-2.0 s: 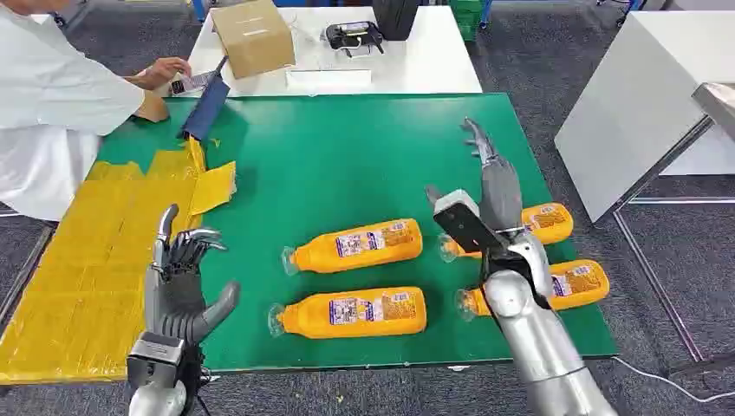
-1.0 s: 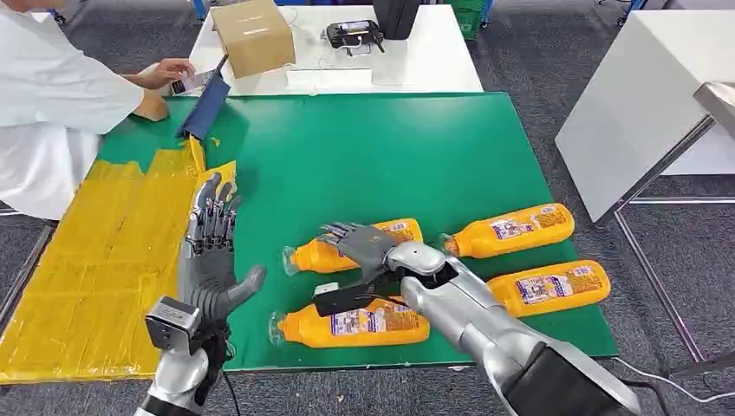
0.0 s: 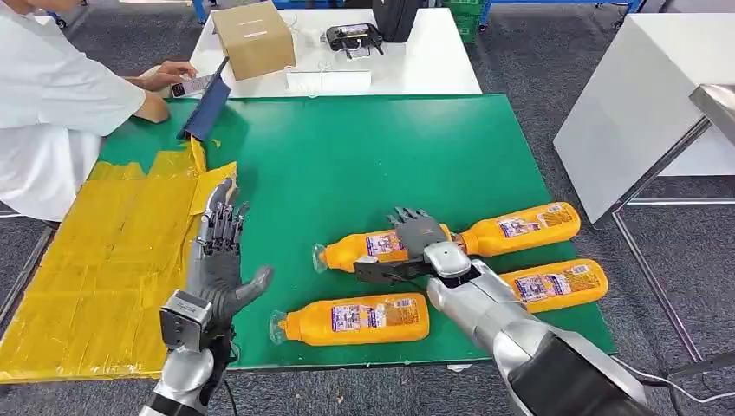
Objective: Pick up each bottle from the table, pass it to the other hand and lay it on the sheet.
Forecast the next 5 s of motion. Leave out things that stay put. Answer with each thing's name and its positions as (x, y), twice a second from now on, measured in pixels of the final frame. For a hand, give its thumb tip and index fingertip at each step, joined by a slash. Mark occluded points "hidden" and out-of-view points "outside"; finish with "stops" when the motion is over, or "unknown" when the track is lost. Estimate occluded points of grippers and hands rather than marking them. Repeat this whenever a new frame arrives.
orange detergent bottle: (385, 249) (386, 244) (365, 193) (361, 213) (343, 241) (287, 288) (290, 290) (302, 291) (289, 269) (195, 200) (145, 208)
left robot hand: (269, 270)/(247, 205) (274, 271)/(253, 207) (296, 287)/(273, 218) (304, 297)/(279, 223) (309, 304)/(282, 226) (305, 303)/(279, 224) (305, 302)/(290, 239) (317, 309)/(314, 257) (308, 285)/(304, 232) (243, 206)/(227, 162) (210, 210)/(198, 166)
right robot hand: (373, 261)/(389, 217) (379, 260)/(396, 225) (385, 230)/(393, 175) (352, 259)/(380, 215) (319, 292)/(357, 254) (289, 335)/(307, 278) (298, 332)/(309, 271) (314, 333)/(325, 267) (330, 322)/(353, 246) (378, 314)/(443, 202) (394, 329)/(421, 222)

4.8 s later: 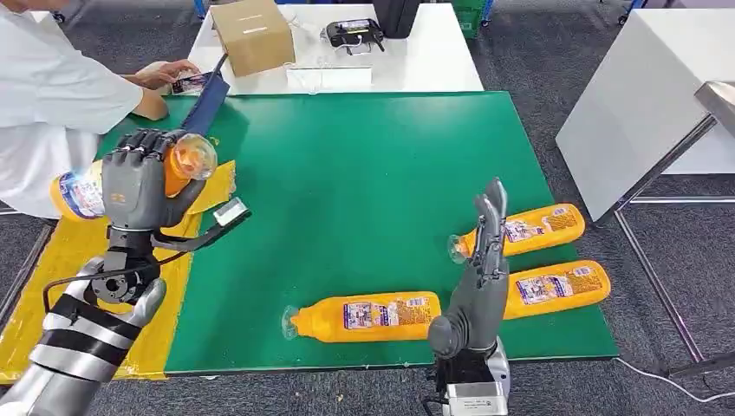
orange detergent bottle: (132, 180) (164, 249) (172, 253) (176, 255) (176, 255) (177, 256) (180, 257) (161, 203) (123, 95) (130, 95) (130, 95)
orange detergent bottle: (365, 317) (365, 317) (364, 315) (371, 302) (393, 269) (372, 260) (319, 271) (280, 277) (265, 275) (249, 262) (224, 239)
left robot hand: (202, 182)/(181, 133) (222, 253)/(223, 215) (218, 215)/(211, 187) (213, 240)/(206, 187) (242, 285)/(228, 215) (277, 299)/(259, 229) (300, 302)/(287, 229) (311, 304)/(302, 229) (300, 301)/(293, 233) (268, 275)/(260, 228) (245, 248)/(243, 204)
right robot hand: (438, 331)/(479, 201) (330, 325)/(335, 253) (347, 338)/(348, 276) (360, 330)/(366, 275) (383, 299)/(406, 248) (370, 295)/(393, 238) (329, 314)/(338, 246) (301, 324)/(300, 249) (289, 320)/(287, 247) (280, 320)/(295, 245) (311, 311)/(354, 227)
human hand on the left: outside outside outside outside outside outside outside (142, 191)/(143, 224) (122, 127)/(143, 132) (105, 141)/(113, 146) (108, 145)/(116, 150)

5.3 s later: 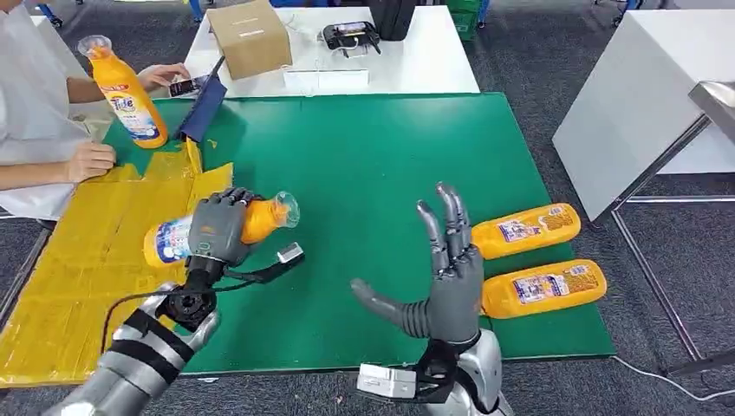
orange detergent bottle: (216, 231) (199, 256) (192, 251) (193, 251) (194, 254) (195, 256) (194, 267) (192, 274) (172, 231) (113, 139) (124, 128)
left robot hand: (247, 247)/(257, 195) (239, 270)/(246, 228) (240, 271)/(230, 221) (238, 276)/(224, 218) (230, 280)/(225, 218) (222, 284)/(226, 219) (240, 286)/(230, 218) (272, 285)/(237, 217) (279, 280)/(242, 215) (281, 279)/(244, 215) (285, 279)/(249, 214)
right robot hand: (354, 284)/(419, 205) (388, 272)/(456, 198) (412, 271)/(459, 199) (441, 267)/(471, 199) (474, 258)/(501, 199) (506, 248)/(530, 199) (518, 249)/(541, 204) (516, 255)/(538, 212) (513, 255)/(533, 213) (512, 258)/(530, 215) (512, 260)/(529, 217)
human hand on the left: (107, 146)/(115, 152) (108, 145)/(116, 151) (110, 145)/(119, 150) (110, 143)/(119, 149) (110, 143)/(119, 149) (110, 143)/(118, 148) (138, 187)/(140, 203) (172, 245)/(170, 277) (155, 226)/(167, 263) (120, 160)/(149, 174) (112, 160)/(130, 169)

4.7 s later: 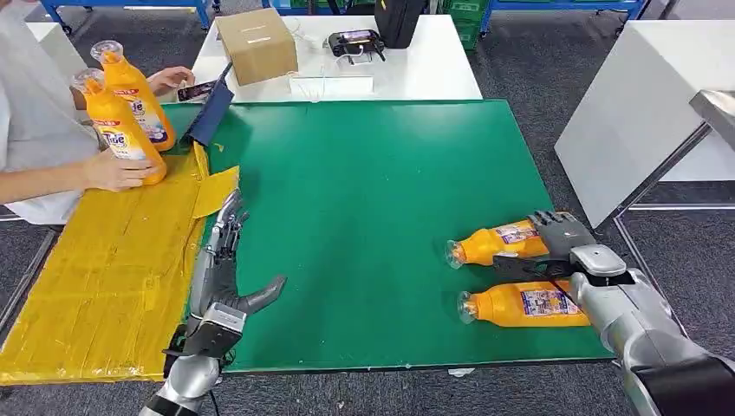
orange detergent bottle: (514, 239) (514, 241) (512, 249) (513, 255) (511, 254) (446, 194) (402, 187) (324, 230) (277, 264) (273, 287) (282, 297)
left robot hand: (284, 279)/(246, 214) (286, 278)/(250, 214) (287, 277)/(252, 211) (286, 276)/(250, 211) (287, 276)/(252, 213) (302, 288)/(268, 218) (311, 290)/(276, 221) (298, 291)/(266, 221) (291, 296)/(266, 219) (286, 298)/(270, 220) (295, 308)/(276, 223)
right robot hand: (512, 260)/(529, 216) (511, 261)/(528, 217) (510, 265)/(520, 230) (509, 271)/(524, 231) (506, 275)/(523, 237) (459, 232)/(473, 185) (379, 230)/(434, 202) (314, 277)/(358, 229) (283, 313)/(305, 253) (282, 331)/(296, 272) (291, 337)/(302, 277)
human hand on the left: (124, 153)/(154, 164) (105, 164)/(114, 172) (101, 169)/(109, 174) (101, 170)/(109, 175) (97, 170)/(105, 175) (94, 162)/(102, 167) stops

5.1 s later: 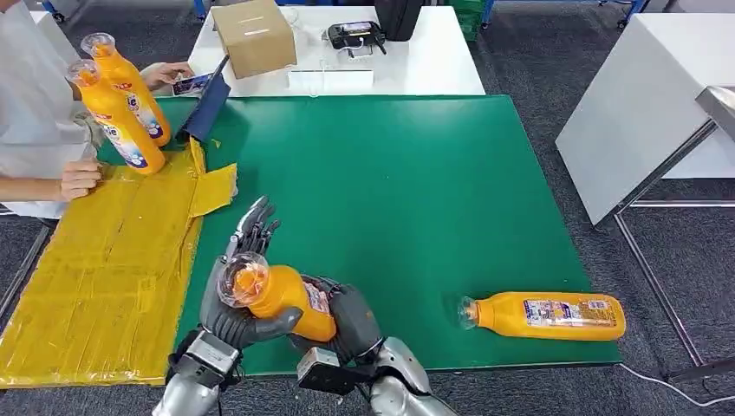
orange detergent bottle: (284, 298) (293, 285) (294, 283) (295, 280) (252, 273) (180, 263) (175, 257) (182, 246) (181, 249) (139, 228) (97, 176)
orange detergent bottle: (544, 316) (544, 316) (544, 316) (544, 316) (544, 316) (544, 316) (548, 314) (550, 315) (546, 298) (477, 262) (418, 230)
left robot hand: (299, 311)/(278, 223) (312, 315)/(295, 221) (314, 314)/(308, 244) (316, 311)/(310, 242) (281, 297)/(278, 233) (221, 274)/(224, 218) (217, 238)/(205, 205) (194, 255)/(201, 198) (206, 262)/(223, 191) (256, 280)/(252, 213) (298, 297)/(285, 228)
right robot hand: (293, 338)/(302, 276) (308, 329)/(315, 257) (311, 328)/(316, 254) (312, 328)/(320, 255) (360, 321)/(365, 250) (438, 309)/(437, 242) (516, 315)/(508, 249) (546, 336)/(542, 279) (534, 325)/(538, 273) (470, 296)/(486, 234) (411, 268)/(446, 211)
human hand on the left: (93, 161)/(101, 167) (93, 161)/(101, 167) (93, 161)/(101, 167) (93, 161)/(101, 167) (93, 161)/(101, 167) (93, 162)/(101, 168) (95, 162)/(103, 168) (95, 157)/(104, 163) (143, 207)/(142, 225) (117, 213)/(130, 249) (92, 190)/(115, 215)
human hand on the right: (175, 82)/(193, 74) (175, 82)/(194, 74) (175, 82)/(194, 74) (175, 82)/(193, 74) (175, 82)/(193, 74) (176, 82)/(194, 74) (194, 74)/(210, 68) (186, 77)/(204, 68) (179, 84)/(198, 74) stops

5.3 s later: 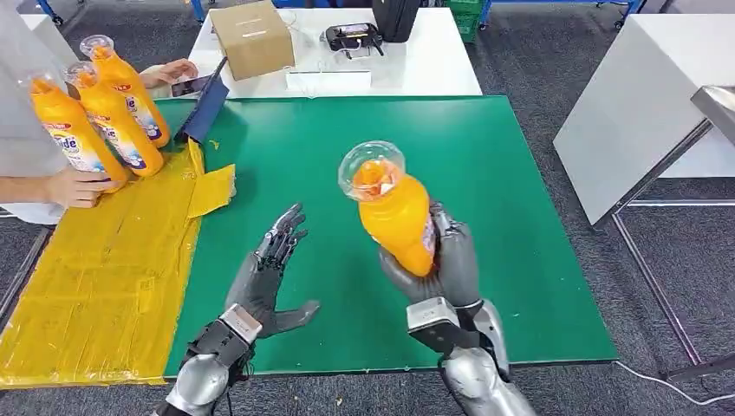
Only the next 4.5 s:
orange detergent bottle: (76, 136) (76, 133) (76, 133) (76, 133) (76, 133) (76, 133) (73, 122) stops
orange detergent bottle: (394, 215) (335, 233) (290, 259) (280, 265) (281, 265) (263, 259) (235, 222) (207, 191) (186, 214) (180, 234)
left robot hand: (317, 305)/(305, 232) (320, 306)/(304, 236) (309, 292)/(297, 218) (317, 294)/(293, 218) (321, 294)/(299, 222) (306, 285)/(288, 227) (284, 236)/(255, 182) (250, 206)/(232, 155) (226, 234)/(224, 191) (229, 255)/(224, 203)
right robot hand: (382, 252)/(432, 207) (330, 271)/(363, 226) (300, 308)/(314, 240) (297, 313)/(299, 238) (300, 313)/(300, 238) (283, 307)/(287, 234) (289, 304)/(315, 214) (383, 302)/(408, 187) (461, 300)/(480, 171) (479, 304)/(492, 179)
human hand on the left: (86, 170)/(110, 176) (85, 168)/(108, 174) (83, 167)/(103, 175) (83, 167)/(103, 175) (83, 167)/(103, 175) (84, 167)/(105, 174) (86, 155)/(109, 164) (85, 162)/(101, 170) (82, 172)/(92, 177) (82, 172)/(91, 177)
human hand on the right: (178, 82)/(197, 72) (178, 80)/(200, 71) (181, 80)/(202, 71) (187, 80)/(209, 70) (195, 74)/(212, 68) (192, 75)/(209, 68) (194, 76)/(213, 66) (192, 74)/(210, 66) (189, 74)/(206, 68) (188, 76)/(206, 70)

